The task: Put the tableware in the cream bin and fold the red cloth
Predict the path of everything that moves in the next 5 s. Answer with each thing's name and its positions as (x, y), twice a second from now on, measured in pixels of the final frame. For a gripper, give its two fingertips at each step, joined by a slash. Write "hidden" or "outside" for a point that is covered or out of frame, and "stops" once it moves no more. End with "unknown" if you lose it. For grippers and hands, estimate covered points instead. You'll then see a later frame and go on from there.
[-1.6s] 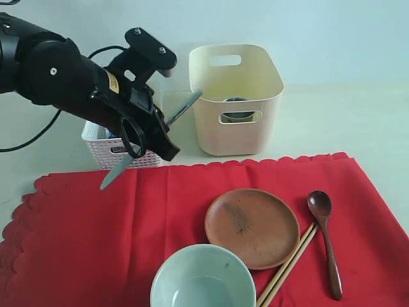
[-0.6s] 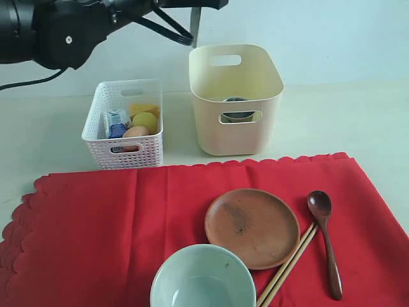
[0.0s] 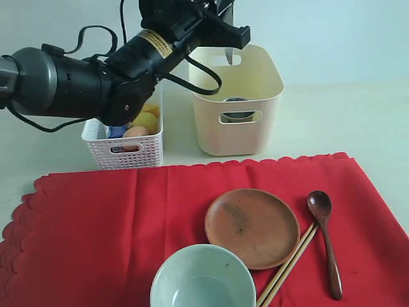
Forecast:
metal table knife: (229, 18) (235, 32) (241, 51) (246, 87) (254, 96) (243, 109) (237, 116) stops
steel cup: (237, 113) (237, 113) (237, 114) (237, 117) (245, 118) stops
robot's left gripper: outside outside/(240, 0) (238, 41)/(244, 43) (234, 55)/(255, 63) (248, 16)/(269, 25) (235, 43)/(236, 43) (174, 77)/(175, 77) (94, 120)/(94, 121) (1, 137)/(2, 138) outside outside

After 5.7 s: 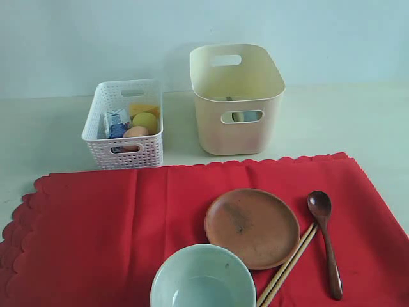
robot's right gripper: outside outside outside outside outside outside outside outside outside (373, 167)/(381, 163) (301, 205)/(323, 188)

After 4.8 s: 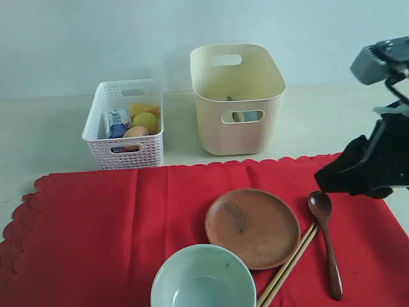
dark wooden spoon: (327, 240) (327, 240) (326, 240) (327, 238) (339, 209) (330, 122) (284, 60) (245, 36) (234, 65) (229, 104) (228, 112)
robot's right gripper: (318, 184)/(341, 171) (317, 235)/(345, 226) (320, 270)/(348, 262) (330, 270)/(340, 266) (348, 243)/(358, 239) (333, 145)/(344, 142) (276, 36)/(286, 34) (243, 64)/(251, 61) (236, 83)/(246, 79) (239, 83)/(259, 76) (265, 49)/(288, 42)

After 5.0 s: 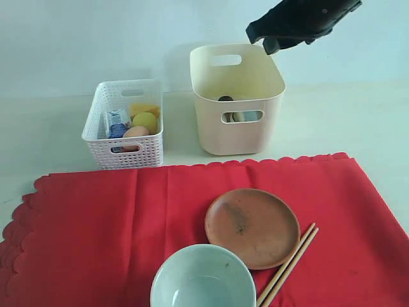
brown round plate: (252, 229) (252, 229) (252, 229) (252, 229) (252, 229) (245, 233) (248, 196) (244, 158) (230, 92) (228, 31) (229, 66)
robot's right gripper: (265, 49)/(288, 42) (308, 108)/(333, 98) (287, 211)/(307, 202) (280, 211)/(301, 207) (267, 219)/(287, 217) (272, 221)/(279, 220) (275, 173)/(280, 173) (277, 143)/(282, 142) (262, 71)/(267, 71) (262, 7)/(268, 8) (265, 53)/(269, 54)

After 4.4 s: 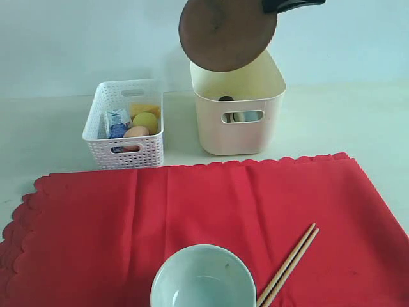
brown round plate: (228, 24) (229, 59) (230, 94) (230, 107) stops
robot's right gripper: (263, 8)/(268, 9) (266, 43)/(271, 43) (257, 70)/(272, 71) (269, 25)/(288, 27) (296, 47)/(315, 48) (334, 76)/(355, 73) (307, 102)/(325, 98) (284, 122)/(301, 120) (240, 164)/(262, 155) (224, 238)/(243, 219) (221, 266)/(239, 244)

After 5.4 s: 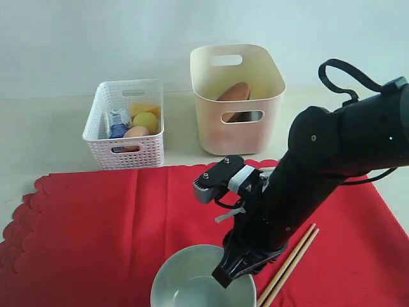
pale green bowl: (203, 288) (188, 267) (185, 117) (214, 53) (224, 65) (225, 77) stops
robot's right gripper: (224, 276)/(237, 261) (215, 256)/(217, 254) (199, 101)/(202, 100) (242, 39)/(245, 39) (247, 61)/(250, 61) (248, 74)/(257, 73) (268, 28)/(291, 24) (327, 21)/(356, 12) (319, 132)/(332, 109) (324, 223)/(315, 189) (312, 244)/(295, 214)

